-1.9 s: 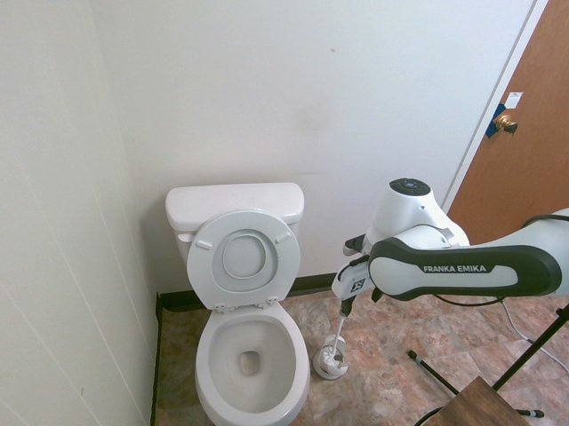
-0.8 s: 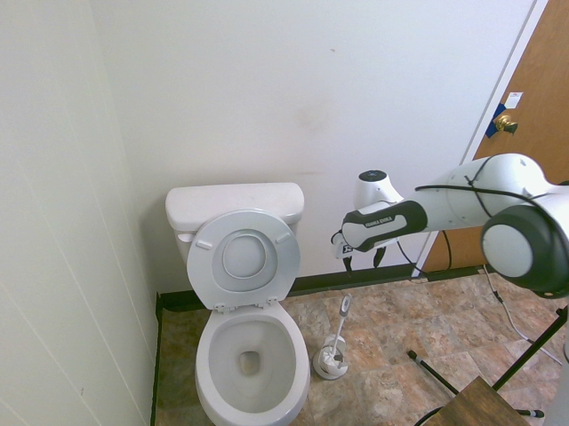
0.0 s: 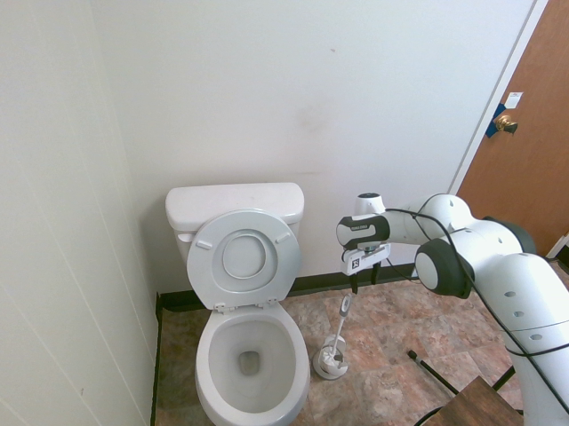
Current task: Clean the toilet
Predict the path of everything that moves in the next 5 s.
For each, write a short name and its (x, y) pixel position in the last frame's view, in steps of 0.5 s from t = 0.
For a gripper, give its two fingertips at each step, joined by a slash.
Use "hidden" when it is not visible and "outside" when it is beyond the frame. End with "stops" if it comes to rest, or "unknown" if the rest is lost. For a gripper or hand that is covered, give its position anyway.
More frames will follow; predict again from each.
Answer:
white toilet brush: (336, 339) (336, 339) (336, 339) (336, 339) (336, 339) (336, 339) (337, 338) (338, 338) (340, 341) (342, 342) (346, 332)
robot gripper: (355, 294)/(373, 284) (349, 301)/(364, 292) (346, 306)/(360, 298) (344, 308)/(358, 300) (346, 307)/(355, 301) (349, 305)/(353, 302) (350, 304)/(354, 301) (353, 306)/(357, 303) (357, 312)/(361, 309) (361, 318)/(366, 314) (369, 309)/(374, 306)

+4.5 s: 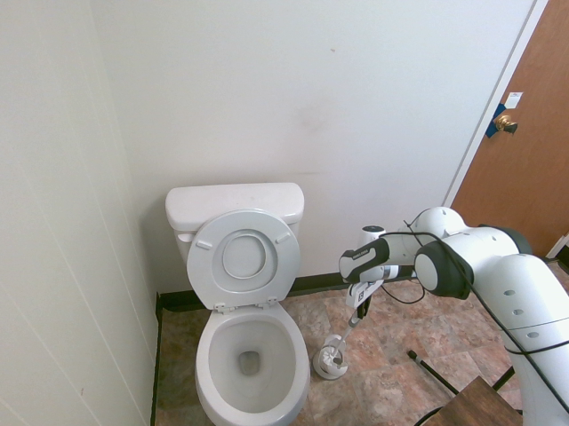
white toilet brush: (341, 343) (346, 333) (351, 324) (352, 316) (336, 317) (321, 318) (284, 325) (250, 328) (244, 333) (241, 337) (236, 340)
robot gripper: (361, 319)/(365, 315) (369, 310)/(373, 307) (376, 301)/(381, 298) (379, 293)/(385, 290) (363, 290)/(369, 287) (347, 287)/(354, 284) (309, 296)/(316, 292) (268, 301)/(276, 297) (255, 308)/(262, 304) (248, 313)/(255, 310) (240, 316)/(246, 312)

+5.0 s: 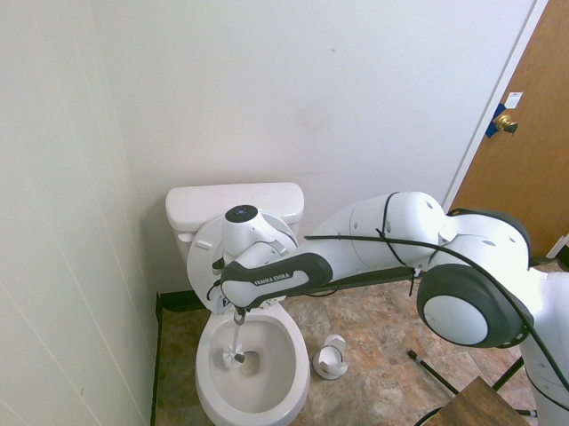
white toilet brush: (236, 340) (244, 348) (252, 355) (263, 357) (267, 337) (248, 336) (242, 342) (257, 323) (292, 298) (331, 294) (351, 305)
robot gripper: (240, 316)/(246, 312) (250, 325)/(256, 321) (260, 334)/(267, 330) (273, 337)/(280, 333) (279, 317)/(285, 314) (255, 318)/(262, 315) (248, 324)/(254, 321) (269, 304)/(276, 300) (312, 277)/(319, 274) (351, 271)/(358, 269) (365, 282)/(372, 280)

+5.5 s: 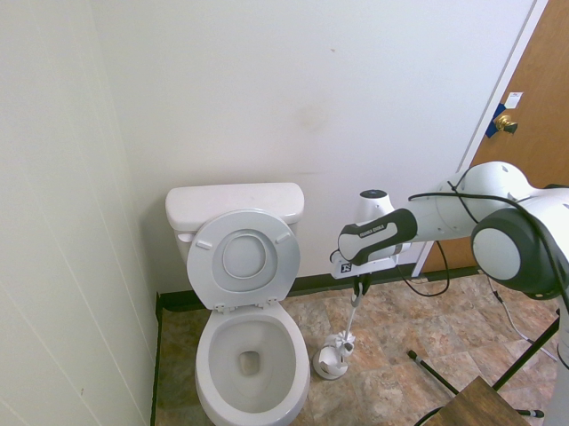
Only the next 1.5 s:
white toilet brush: (350, 319) (343, 327) (341, 330) (339, 332)
robot gripper: (357, 296)/(364, 295) (347, 302)/(354, 301) (345, 302)/(351, 301) (342, 301)/(349, 300)

